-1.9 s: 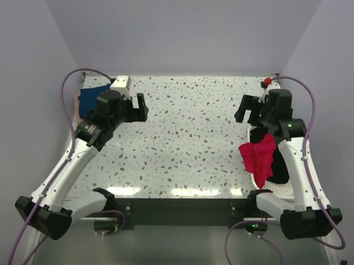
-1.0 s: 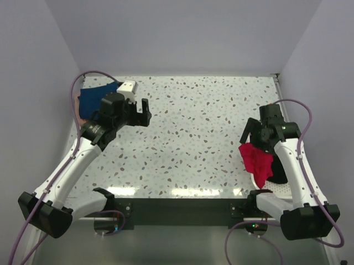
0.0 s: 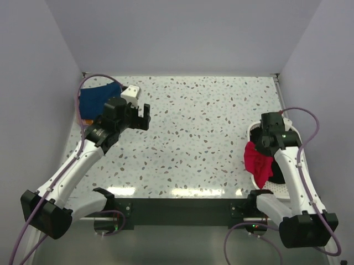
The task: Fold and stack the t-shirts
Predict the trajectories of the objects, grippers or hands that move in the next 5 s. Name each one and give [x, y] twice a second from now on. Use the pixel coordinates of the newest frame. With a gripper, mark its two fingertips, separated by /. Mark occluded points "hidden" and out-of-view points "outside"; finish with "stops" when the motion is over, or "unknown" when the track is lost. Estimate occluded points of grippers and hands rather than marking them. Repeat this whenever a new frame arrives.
red t-shirt: [261, 160] [276, 131] [253, 90] [217, 114] [181, 139] [184, 138] [185, 138] [185, 138] [190, 142] [193, 147] [194, 149]
robot's left gripper: [130, 113]/[150, 118] [131, 116]/[150, 121] [131, 114]/[150, 120] [132, 115]/[150, 121] [131, 118]/[150, 123] [130, 119]/[148, 124] [126, 121]/[145, 124] [126, 121]/[145, 124] [148, 121]/[165, 128] [185, 138]/[199, 146] [198, 147]/[206, 151]
robot's right gripper: [261, 151]/[261, 151] [294, 102]/[294, 102] [267, 59]/[267, 59] [206, 104]/[223, 103] [188, 138]/[201, 135] [156, 163]/[165, 157] [154, 163]/[163, 158] [163, 161]/[163, 161] [196, 160]/[196, 160] [213, 166]/[213, 166] [215, 167]/[215, 167]

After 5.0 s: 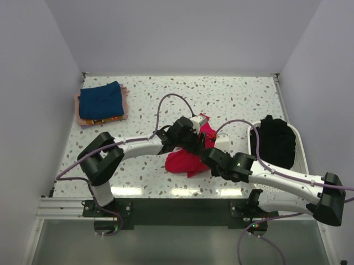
red t-shirt: [194, 149] [192, 144] [188, 138] [185, 137] [185, 137] [187, 136] [189, 123] [202, 128] [211, 144] [206, 144] [204, 144]
robot's left gripper: [198, 147]/[206, 151] [189, 128]/[189, 128] [131, 119]/[149, 119] [174, 145]/[189, 150] [184, 154]/[198, 157] [188, 151]/[189, 151] [148, 99]/[148, 99] [122, 100]/[125, 100] [152, 101]/[163, 103] [190, 121]/[203, 133] [195, 122]/[207, 135]
robot's right gripper: [215, 167]/[215, 167] [222, 150]/[222, 150] [227, 129]/[227, 129] [222, 135]/[222, 135] [221, 134]/[221, 134] [222, 133]/[222, 133] [242, 111]/[242, 111] [268, 106]/[268, 106] [239, 118]/[239, 118] [214, 118]/[214, 118] [208, 116]/[208, 116]

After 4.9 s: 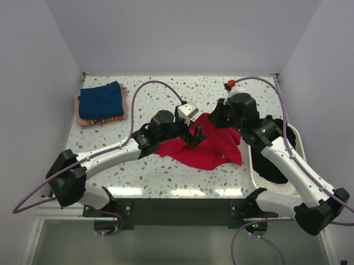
red t-shirt: [204, 144] [203, 144] [201, 144] [200, 145] [195, 145] [186, 144] [177, 143] [173, 142] [170, 138] [170, 132] [175, 136]
robot's left gripper: [194, 122]/[207, 136] [204, 129]/[204, 129] [183, 116]/[195, 127] [186, 118]/[198, 134] [199, 131]/[199, 131] [162, 119]/[162, 119] [135, 120]/[135, 120] [130, 119]/[130, 119] [129, 119]/[129, 119] [107, 80]/[107, 80] [108, 103]/[108, 103]
robot's right gripper: [209, 116]/[209, 116] [207, 117]/[207, 117] [206, 118]/[206, 118] [204, 120]/[204, 120] [203, 121]/[203, 121] [202, 120]/[218, 118] [199, 130]/[215, 129] [204, 145]/[216, 147] [206, 148]/[206, 148] [226, 101]/[226, 101] [222, 150]/[234, 151]

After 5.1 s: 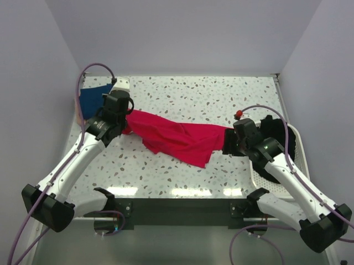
red t-shirt: [176, 136] [176, 138] [176, 138] [176, 138] [172, 135] [171, 120] [177, 106] [180, 111] [180, 120] [178, 74] [205, 118]
robot's left gripper: [108, 106]/[108, 106] [111, 109]/[111, 109] [112, 108]/[112, 108] [111, 108]/[111, 108] [109, 108]/[109, 108] [104, 75]/[105, 75] [94, 41]/[94, 41] [102, 39]/[102, 40] [148, 53]/[148, 53] [118, 19]/[118, 19] [93, 53]/[93, 54]
robot's right gripper: [223, 149]/[234, 149] [207, 158]/[212, 158] [201, 163]/[207, 163] [199, 164]/[205, 164] [204, 166]/[204, 166] [231, 110]/[231, 110] [287, 76]/[287, 76] [284, 80]/[284, 80] [243, 66]/[243, 66] [257, 54]/[257, 54] [315, 80]/[315, 80]

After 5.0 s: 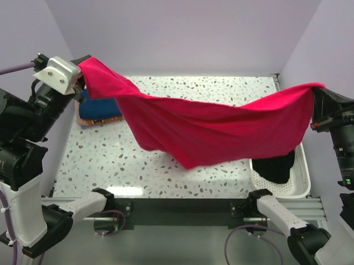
red t-shirt: [207, 123] [191, 131] [184, 80] [188, 98] [188, 121] [194, 129] [171, 156] [186, 161] [178, 130] [174, 115] [174, 115]
robot's left gripper: [93, 54]/[93, 54] [139, 53]/[139, 53] [137, 27]/[138, 27] [130, 74]/[130, 74] [138, 127]/[138, 127] [94, 91]/[94, 91] [42, 92]/[42, 92] [137, 73]/[137, 73] [132, 71]/[149, 79] [140, 84]/[157, 90] [146, 119]/[162, 124]
robot's right gripper: [315, 81]/[315, 81] [258, 71]/[258, 71] [244, 49]/[244, 49] [247, 90]/[247, 90] [243, 119]/[243, 119] [285, 102]/[285, 102] [325, 121]/[325, 121] [254, 90]/[254, 90] [226, 86]/[242, 88] [215, 100]/[227, 100] [214, 126]/[222, 126]

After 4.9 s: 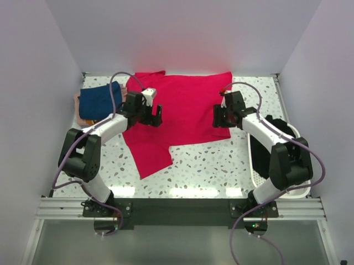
robot's left gripper: [146, 117]/[162, 122] [146, 123]/[161, 126] [145, 125]/[161, 129] [144, 128]/[159, 132] [143, 127]/[159, 131] [143, 127]/[159, 131] [138, 125]/[155, 127] [131, 156]/[150, 152] [131, 171]/[146, 164] [135, 175]/[146, 170] [141, 174]/[142, 173]
robot's right gripper: [213, 125]/[222, 125] [215, 133]/[221, 133] [213, 135]/[218, 134] [218, 134]/[219, 134] [229, 129]/[229, 129] [244, 131]/[244, 131] [244, 132]/[244, 132] [241, 133]/[241, 133] stops

